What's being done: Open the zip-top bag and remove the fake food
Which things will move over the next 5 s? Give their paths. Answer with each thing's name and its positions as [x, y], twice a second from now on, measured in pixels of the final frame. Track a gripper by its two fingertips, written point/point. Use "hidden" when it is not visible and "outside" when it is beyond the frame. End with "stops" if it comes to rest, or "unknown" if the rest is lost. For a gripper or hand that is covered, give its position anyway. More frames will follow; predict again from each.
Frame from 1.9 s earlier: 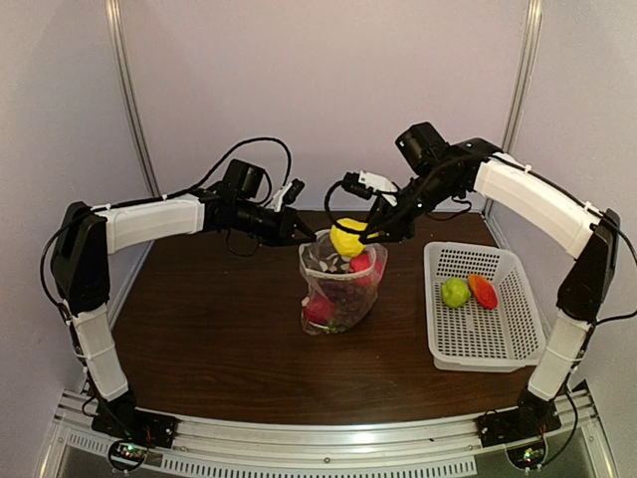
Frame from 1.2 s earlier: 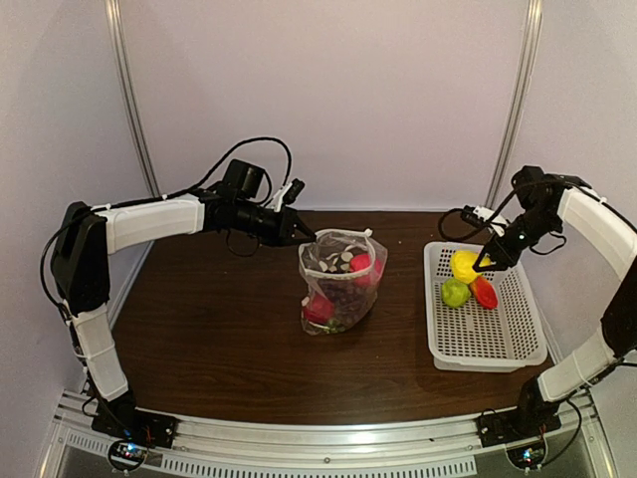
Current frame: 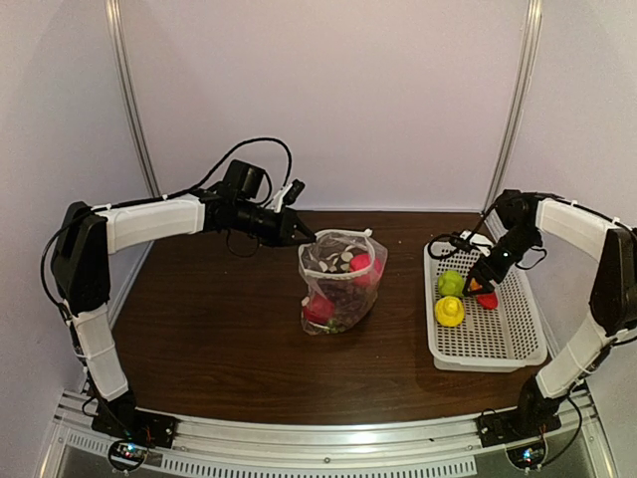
purple toy grapes: [344, 292] [344, 292] [344, 294] [344, 296] [344, 298] [344, 293] [349, 273] [351, 262] [355, 233] [419, 219] [475, 254]
bright red toy peach: [365, 270] [366, 271] [372, 278] [372, 284] [372, 283] [372, 282] [368, 294] stops
robot's left gripper: [314, 240]/[314, 240] [317, 242]/[317, 242] [331, 248]/[331, 248] [331, 253]/[331, 253] [326, 253]/[326, 253] stops
robot's right gripper: [464, 294]/[475, 279] [398, 222]/[405, 204] [350, 269]/[348, 255] [353, 292]/[351, 279] [341, 296]/[340, 281] [340, 287]/[340, 286] [343, 255]/[343, 255] [341, 238]/[341, 238] [340, 196]/[340, 195] [417, 174]/[418, 174] [481, 224]/[481, 224]

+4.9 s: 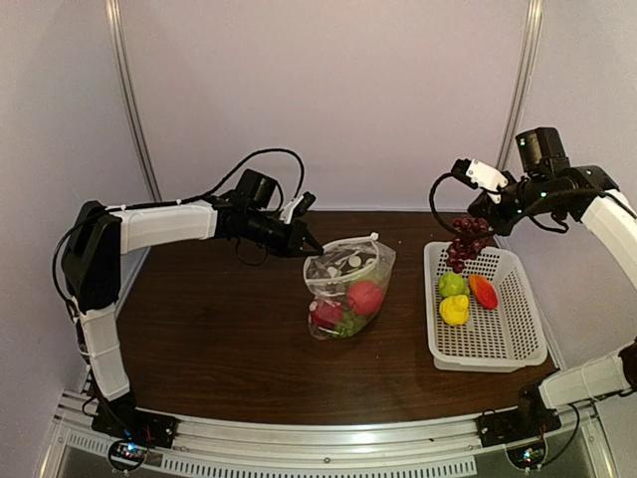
purple toy grapes: [468, 242] [495, 288] [490, 309] [486, 324] [484, 332] stops
bright red toy peach: [364, 297] [364, 297] [364, 297] [366, 299] [367, 300] [369, 303] [371, 304] [370, 297] [369, 285] [361, 268] [379, 235]
green toy grapes: [347, 322] [347, 322] [347, 322] [347, 322] [347, 322] [347, 323] [347, 322] [348, 315] [350, 309] [353, 302] [354, 300]
green toy apple: [358, 284] [358, 284] [358, 284] [360, 282] [360, 282] [358, 282] [358, 284] [357, 285] [355, 278] [356, 273] [356, 269]
robot's right gripper: [470, 210]/[470, 209] [495, 264]/[496, 263] [490, 291]/[493, 282] [441, 231]/[445, 214] [355, 247]/[356, 234] [362, 291]/[361, 283] [368, 310]/[368, 283] [369, 310]/[372, 278] [369, 301]/[373, 277] [354, 272]/[360, 246] [369, 251]/[376, 225]

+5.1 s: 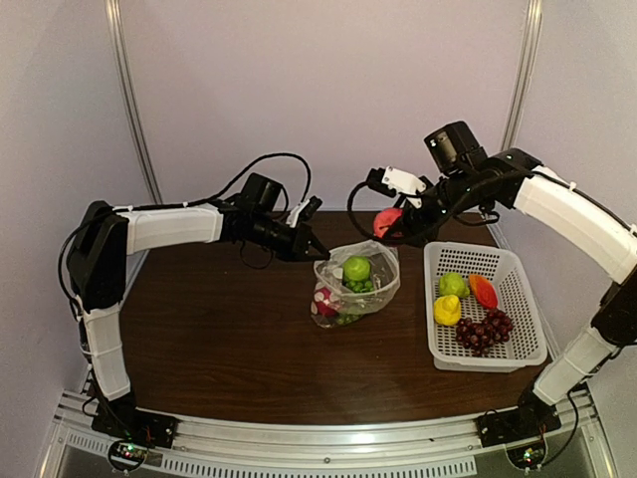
bright red toy peach: [389, 224] [467, 252] [476, 289] [477, 301] stops
robot's right gripper: [386, 238]/[395, 213] [458, 258]/[471, 241] [467, 291]/[480, 277] [467, 302]/[483, 286] [453, 252]/[466, 239] [367, 248]/[371, 235] [349, 285]/[351, 277] [349, 297]/[355, 282] [353, 287]/[353, 287] [352, 244]/[352, 244] [350, 275]/[351, 271]

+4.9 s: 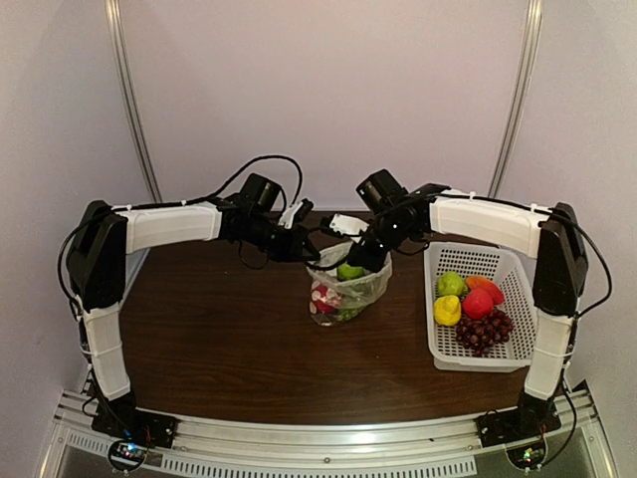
green toy grapes: [351, 300] [348, 298] [345, 297] [344, 271] [340, 255] [351, 229] [420, 205] [459, 232] [484, 261] [484, 277] [484, 277]
robot's left gripper: [319, 258]/[319, 258] [313, 261]/[313, 261] [314, 262]/[314, 262] [315, 254]/[315, 254] [318, 247]/[318, 247] stops
robot's right gripper: [351, 264]/[352, 261] [342, 294]/[349, 279] [344, 282]/[344, 282] [343, 258]/[343, 258] [338, 248]/[338, 248] [357, 217]/[357, 217] [426, 188]/[427, 188] [479, 217]/[480, 217] [491, 254]/[492, 254] [478, 254]/[492, 247] [407, 230]/[415, 217]

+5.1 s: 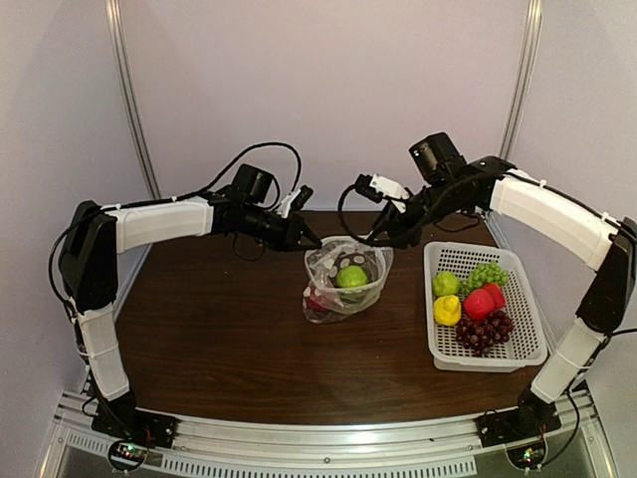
green toy apple: [351, 280] [352, 282] [352, 277] [351, 272] [353, 258] [350, 235] [436, 250] [464, 313] [457, 337] [456, 344] [456, 344]
dark red toy apple: [320, 299] [320, 299] [324, 293] [326, 287] [337, 290] [343, 296] [334, 296] stops
robot's left gripper: [320, 246]/[320, 246] [322, 249]/[322, 249] [323, 255]/[323, 255] [318, 251]/[318, 250] [319, 251]/[320, 251] [319, 230]/[319, 230] [310, 233]/[310, 233] [308, 235]/[308, 235] [309, 238]/[310, 238] [316, 241]/[316, 241] [318, 242]/[318, 242]
robot's right gripper: [370, 242]/[375, 228] [348, 274]/[352, 263] [342, 278]/[351, 260] [345, 280]/[361, 256] [351, 265]/[363, 249] [336, 235]/[347, 219] [434, 216]/[446, 199] [458, 318]/[465, 302] [452, 308]/[459, 284] [418, 237]/[428, 211] [355, 234]/[362, 214]

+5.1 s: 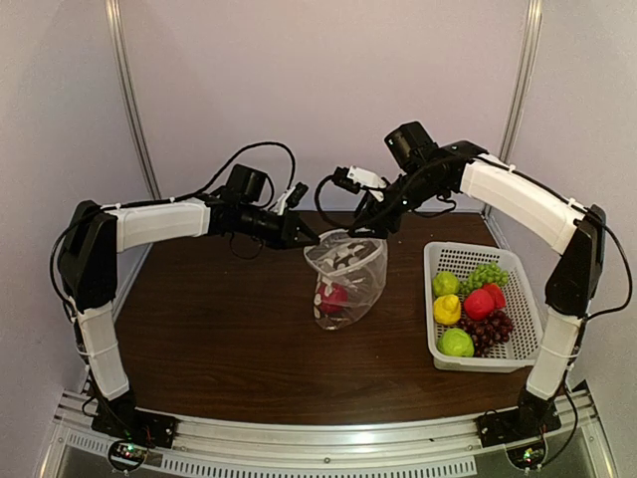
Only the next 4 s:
clear zip-top bag: [348, 276] [348, 279] [343, 282] [339, 286] [337, 288] [337, 287] [336, 286] [338, 289] [345, 294]
dark red toy apple: [331, 298] [329, 299] [322, 297] [315, 291] [314, 286] [314, 285] [314, 284] hidden hidden
robot's left gripper: [319, 243]/[319, 242] [319, 243]/[319, 243] [317, 246]/[317, 246] [311, 232]/[318, 231] [273, 240]/[284, 237] [284, 262]/[294, 258] [303, 278]/[307, 277] [310, 281]/[310, 280] [291, 284]/[300, 282]
robot's right gripper: [350, 235]/[356, 218] [346, 263]/[348, 255] [344, 288]/[346, 279] [338, 297]/[340, 285] [336, 296]/[338, 282] [334, 296]/[337, 280] [323, 295]/[328, 276] [318, 303]/[325, 281] [330, 307]/[337, 288]

